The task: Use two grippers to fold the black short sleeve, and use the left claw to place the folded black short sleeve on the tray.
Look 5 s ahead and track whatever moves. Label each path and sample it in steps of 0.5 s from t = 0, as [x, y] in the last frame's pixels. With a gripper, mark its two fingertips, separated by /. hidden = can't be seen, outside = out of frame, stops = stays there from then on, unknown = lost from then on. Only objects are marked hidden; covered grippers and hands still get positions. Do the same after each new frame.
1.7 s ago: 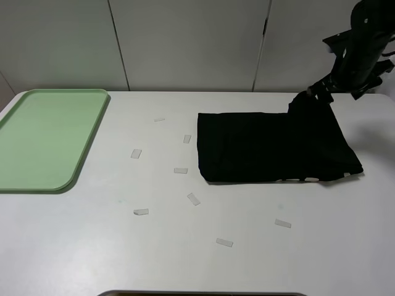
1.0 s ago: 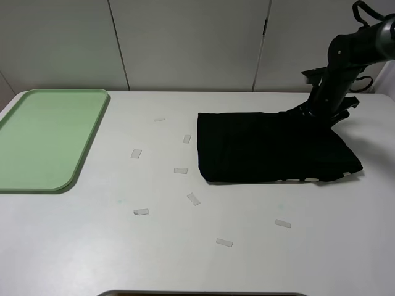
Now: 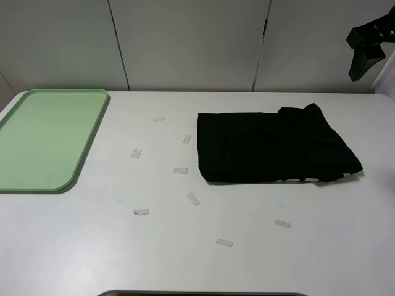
right gripper: [354, 81]/[394, 72] [381, 134]/[394, 130] outside outside outside outside outside outside outside outside outside

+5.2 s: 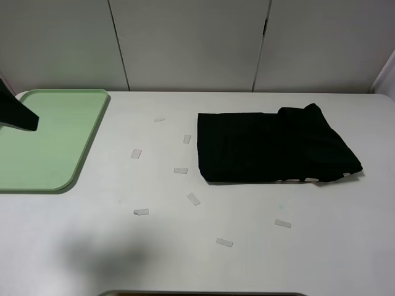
black short-sleeve shirt: [276, 147] [276, 147] [276, 147] [276, 147] [276, 147] [279, 147] [281, 147] [256, 149] [215, 153] [182, 161] [186, 168]
left gripper: [36, 129]/[0, 137] [109, 125]/[64, 133] [190, 131]/[147, 136] [220, 141]/[183, 149] [233, 143]/[199, 152] [229, 146]/[215, 150] [220, 146]/[215, 148] [198, 137]/[193, 138] [163, 124]/[158, 124] [136, 121]/[131, 120] [156, 131]/[146, 129]

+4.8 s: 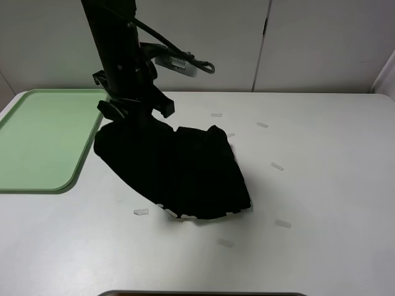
black short-sleeve shirt: [177, 166] [195, 169] [208, 172] [208, 171] [207, 170] [207, 170] [208, 171] [211, 170] [214, 170] [214, 168] [214, 165]
left gripper: [137, 125]/[131, 124] [176, 137]/[163, 134] [207, 145]/[185, 138] [214, 138]/[178, 124] [213, 133]/[163, 111] [197, 149]/[154, 130] [200, 161]/[166, 146] [222, 167]/[189, 149] [241, 173]/[207, 152] [246, 165]/[204, 138] [243, 142]/[202, 113]

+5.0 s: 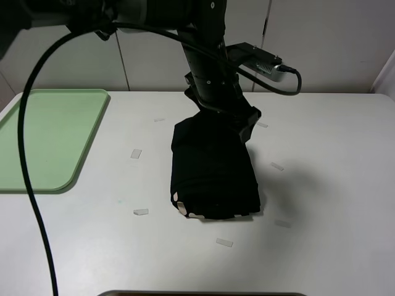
black short-sleeve shirt: [214, 165] [214, 164] [214, 164] [214, 165] [215, 167] [189, 161] [163, 156] [137, 150] [87, 147] [52, 139] [42, 132]
left gripper: [243, 142]/[202, 113] [226, 149]/[184, 130] [208, 155]/[166, 147] [212, 159]/[174, 157] [207, 165]/[183, 163] [180, 155]/[162, 153] [154, 145]/[142, 143] [127, 135]/[121, 134] [76, 133]/[70, 132] [40, 128]/[35, 127] [30, 124]/[24, 123]

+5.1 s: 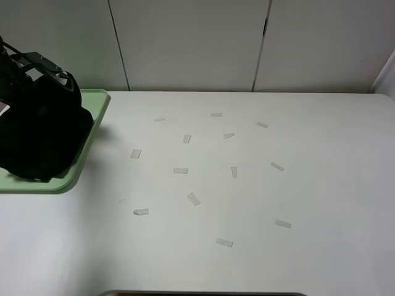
left gripper: [28, 124]/[23, 123] [27, 122]/[21, 120] [38, 116]/[19, 111] [61, 107]/[28, 100] [91, 108]/[56, 103] [110, 105]/[75, 101] [93, 78]/[51, 69] [61, 68]/[14, 55] outside outside outside

